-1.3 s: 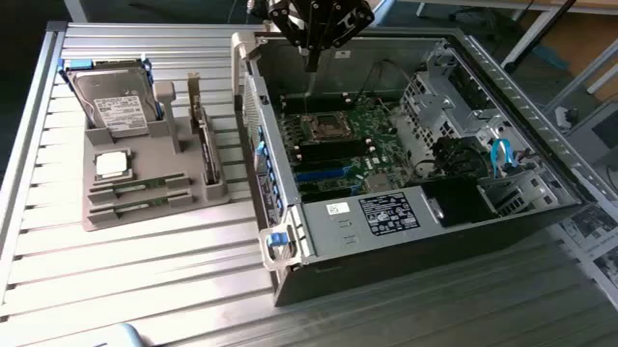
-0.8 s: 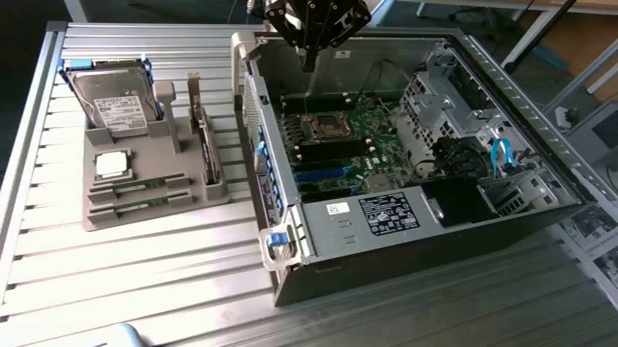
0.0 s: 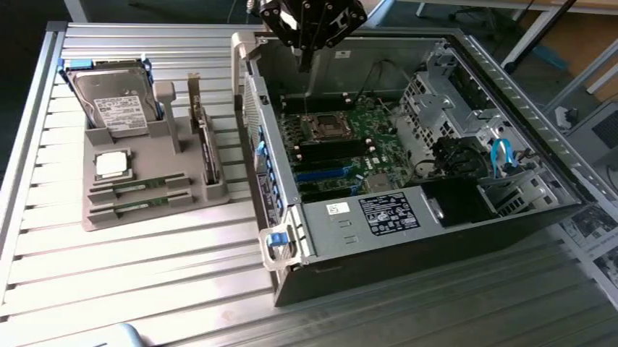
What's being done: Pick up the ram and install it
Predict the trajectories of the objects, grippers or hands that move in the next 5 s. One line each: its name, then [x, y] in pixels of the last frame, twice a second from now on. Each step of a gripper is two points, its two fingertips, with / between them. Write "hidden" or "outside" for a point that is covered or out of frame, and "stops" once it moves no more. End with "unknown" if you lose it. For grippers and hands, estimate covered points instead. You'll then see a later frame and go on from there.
gripper: [302, 69]/[302, 69] [298, 69]/[298, 69] [294, 69]/[294, 69] [291, 69]/[291, 69] [290, 69]/[290, 69] [289, 69]/[288, 69] [288, 70]/[287, 70] [287, 70]/[286, 70] stops

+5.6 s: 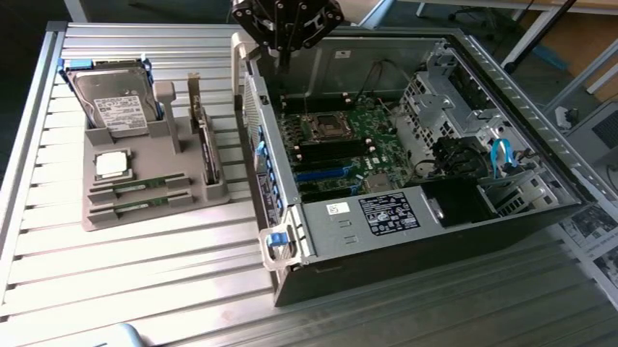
gripper: [281, 70]/[281, 70] [281, 70]/[280, 70] [280, 70]/[279, 70] [278, 70]/[277, 70] [274, 71]/[273, 71] [270, 71]/[270, 71] [267, 71]/[266, 71] [263, 71]/[263, 71] [259, 71]/[259, 71] [256, 72]/[256, 72] [253, 72]/[253, 72]

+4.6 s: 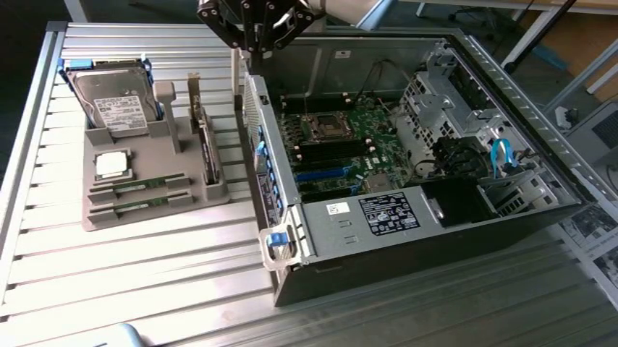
gripper: [256, 72]/[255, 72] [253, 72]/[252, 72] [250, 72]/[249, 72] [247, 72]/[246, 72] [244, 72]/[244, 72] [241, 72]/[240, 72] [237, 72]/[236, 72] [232, 73]/[231, 73] [228, 73]/[228, 73] [224, 73]/[224, 73] [220, 73]/[220, 73]

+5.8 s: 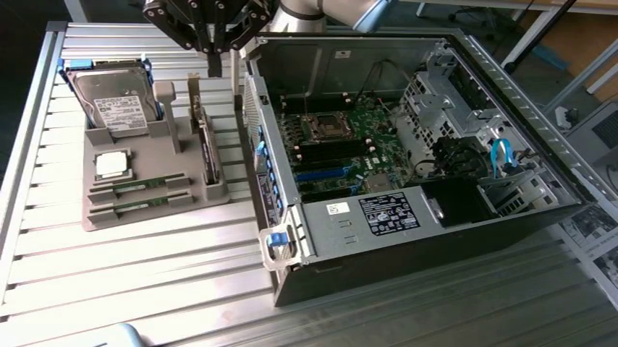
gripper: [215, 73]/[215, 73] [212, 74]/[212, 74] [209, 74]/[209, 74] [206, 74]/[206, 74] [203, 74]/[202, 74] [199, 74]/[199, 74] [196, 75]/[195, 75] [192, 75]/[192, 75] [189, 75]/[188, 75] [185, 75]/[185, 75] [182, 75]/[181, 75]

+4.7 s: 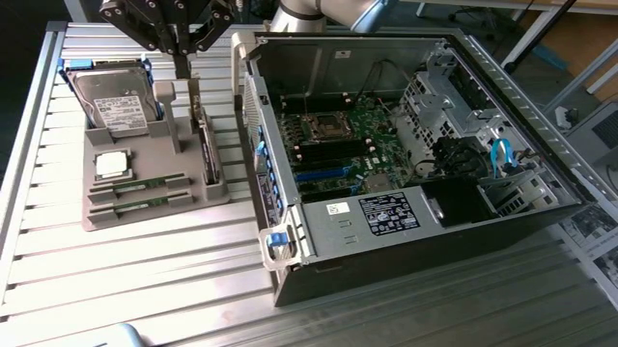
gripper: [184, 75]/[183, 75] [180, 75]/[180, 75] [177, 75]/[177, 75] [173, 76]/[173, 76] [170, 76]/[169, 76] [165, 76]/[165, 76] [161, 76]/[160, 76] [156, 77]/[156, 77] [152, 77]/[151, 77] [147, 77]/[146, 77] [142, 77]/[142, 77]

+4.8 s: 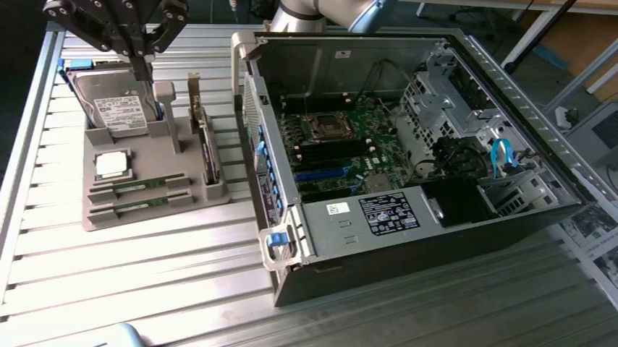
gripper: [144, 77]/[144, 77] [138, 77]/[137, 77] [137, 78]/[137, 78] [136, 79]/[136, 79] [135, 82]/[134, 82] [134, 84]/[134, 84] [133, 86]/[133, 86] [133, 87]/[132, 87] [133, 90]/[132, 90] [132, 93]/[131, 93] [131, 98]/[131, 98]

